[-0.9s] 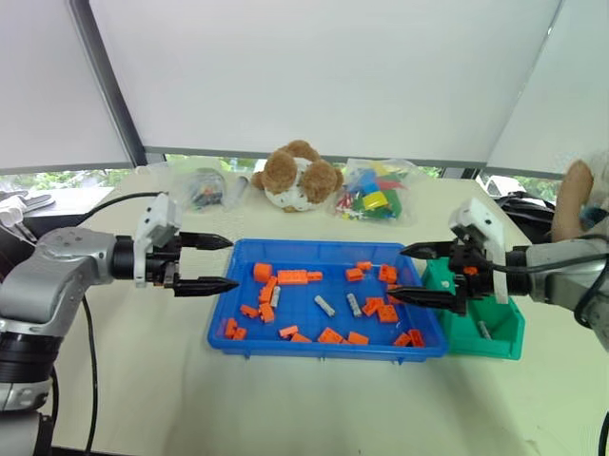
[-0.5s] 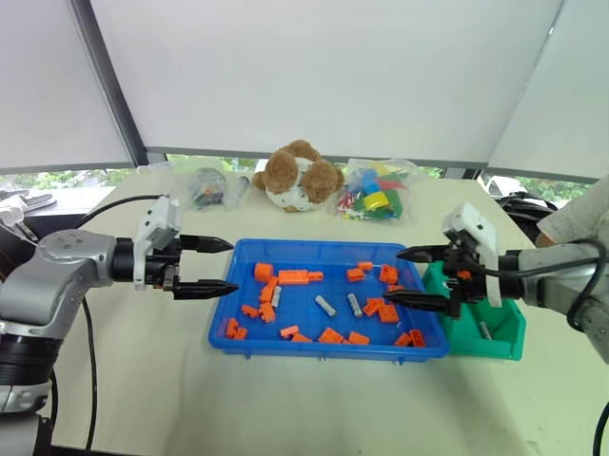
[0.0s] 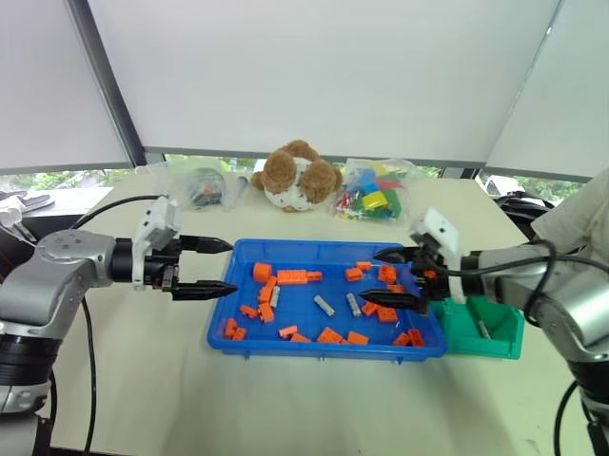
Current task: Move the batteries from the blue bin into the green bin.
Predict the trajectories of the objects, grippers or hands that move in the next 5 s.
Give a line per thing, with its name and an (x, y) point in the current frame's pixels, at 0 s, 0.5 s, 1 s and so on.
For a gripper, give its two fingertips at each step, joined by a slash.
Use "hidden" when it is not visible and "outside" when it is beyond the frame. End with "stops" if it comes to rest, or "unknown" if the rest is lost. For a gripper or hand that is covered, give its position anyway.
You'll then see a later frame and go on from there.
grey battery: (276, 296) (273, 297) (270, 298) (267, 298) (263, 299) (260, 299) (386, 283) (457, 293) (458, 313) hidden hidden
left gripper: (234, 248)/(239, 288) (235, 234)/(240, 274) (234, 233)/(240, 274) (236, 233)/(242, 274) (237, 234)/(244, 275) (237, 235)/(244, 276) (247, 240)/(253, 280) (254, 242)/(260, 281) stops
right gripper: (372, 256)/(358, 294) (302, 267)/(289, 304) (287, 278)/(276, 313) (273, 283)/(263, 318) (269, 284)/(257, 314) (264, 289)/(255, 312) (394, 275)/(378, 294) (479, 270)/(452, 295) (449, 260)/(424, 290) (341, 285)/(322, 314) (336, 287)/(324, 305)

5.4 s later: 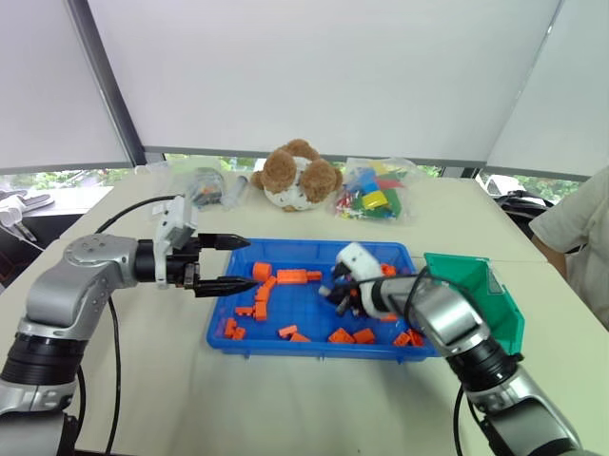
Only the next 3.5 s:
grey battery: hidden (466, 313) (480, 328) hidden hidden hidden hidden (480, 328)
grey battery: (330, 295) (458, 274) (463, 309) hidden hidden hidden hidden (456, 320)
grey battery: hidden (351, 304) (352, 304) (353, 304) (353, 304) (392, 304) (431, 303) (462, 303)
right gripper: (332, 289)/(326, 298) (461, 270)/(454, 278) (486, 255)/(460, 283) (414, 270)/(390, 300) (355, 282)/(334, 313) (399, 275)/(373, 304) (443, 267)/(413, 296) (467, 260)/(435, 283)

